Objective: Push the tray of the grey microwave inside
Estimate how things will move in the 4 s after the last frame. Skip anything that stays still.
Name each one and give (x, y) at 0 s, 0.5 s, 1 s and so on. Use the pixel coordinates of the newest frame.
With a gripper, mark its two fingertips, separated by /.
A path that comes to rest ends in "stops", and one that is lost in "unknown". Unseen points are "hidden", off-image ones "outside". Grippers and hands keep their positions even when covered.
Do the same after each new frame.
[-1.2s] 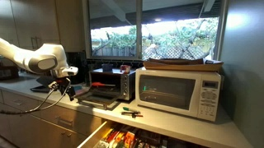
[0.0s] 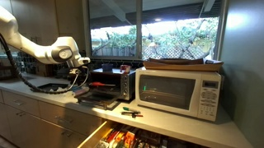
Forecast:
oven tray with red utensil: (105, 86) (105, 86) (105, 86) (105, 86) (105, 86) (106, 85) (108, 84) stops
gripper: (90, 87)/(81, 87) (93, 86)/(84, 86) (97, 90)/(88, 89) (97, 91)/(88, 89) (100, 92)/(91, 89) (104, 88)/(95, 87) (107, 85)/(99, 84) stops

